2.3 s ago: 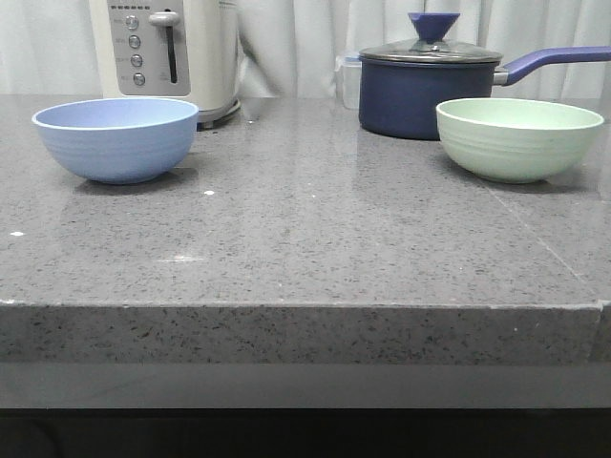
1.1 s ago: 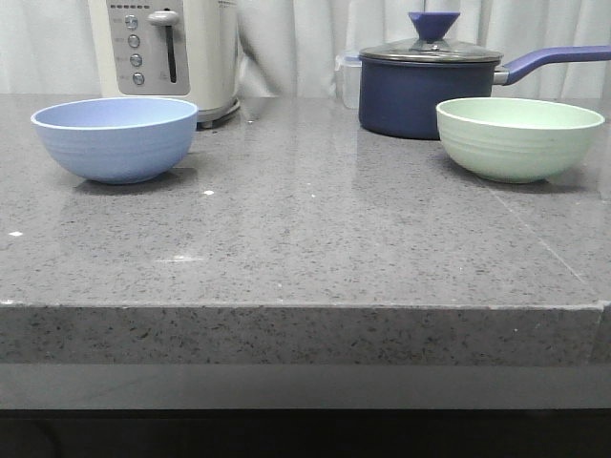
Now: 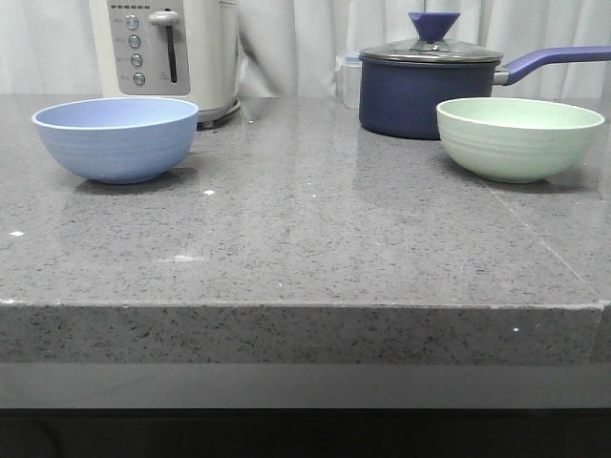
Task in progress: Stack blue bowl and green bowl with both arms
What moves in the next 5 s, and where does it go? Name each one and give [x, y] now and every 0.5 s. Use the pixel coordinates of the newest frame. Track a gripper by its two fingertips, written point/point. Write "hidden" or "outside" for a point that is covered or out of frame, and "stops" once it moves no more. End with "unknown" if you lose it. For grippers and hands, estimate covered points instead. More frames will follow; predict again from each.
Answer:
green bowl: [519, 139] [519, 139] [519, 139] [519, 139] [523, 138] [515, 127] [390, 105] [343, 134] [344, 145] stops
robot's right gripper: outside outside outside [588, 63]/outside [566, 117]/[591, 125] [578, 112]/[583, 114] [426, 67]/[431, 68] [390, 110]/[394, 110] [377, 114]/[406, 117] [453, 12]/[489, 18] [502, 105]/[506, 105]

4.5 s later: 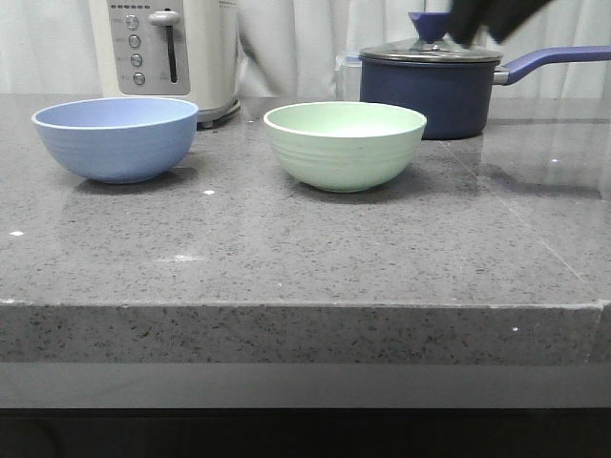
blue bowl: [116, 140] [116, 140] [116, 140] [116, 140] [116, 140] [116, 140] [116, 140] [117, 140] [171, 110] [262, 61] [320, 66]
robot's left gripper: outside outside outside outside outside outside/[27, 17] [8, 91]/[65, 94] [47, 117]/[82, 115] [59, 80]/[63, 80] outside [273, 34]/[276, 34]
robot's right gripper: [453, 12]/[489, 18] [502, 105]/[506, 105] [443, 116]/[443, 116] [441, 125]/[441, 125] stops

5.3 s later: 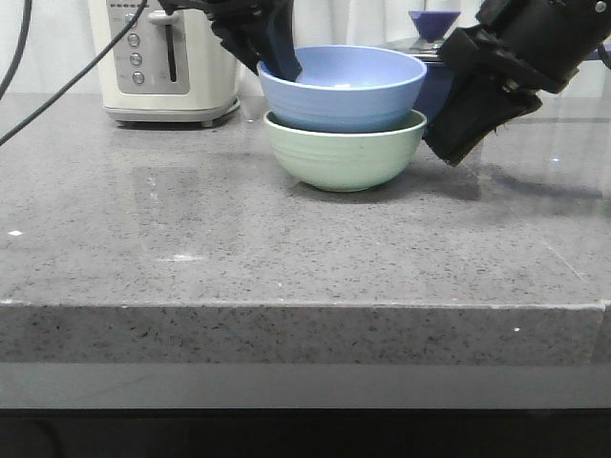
blue bowl: [342, 94] [347, 99] [346, 106] [345, 113] stops
robot's left gripper: [278, 59]/[281, 58] [281, 64]/[287, 64] [272, 54]/[308, 48] outside outside outside outside outside outside outside outside
robot's right gripper: [440, 126]/[440, 126] [440, 126]/[440, 126] [440, 126]/[440, 126] [440, 126]/[440, 126] [440, 126]/[440, 126] [460, 75]/[460, 75] outside outside outside stops

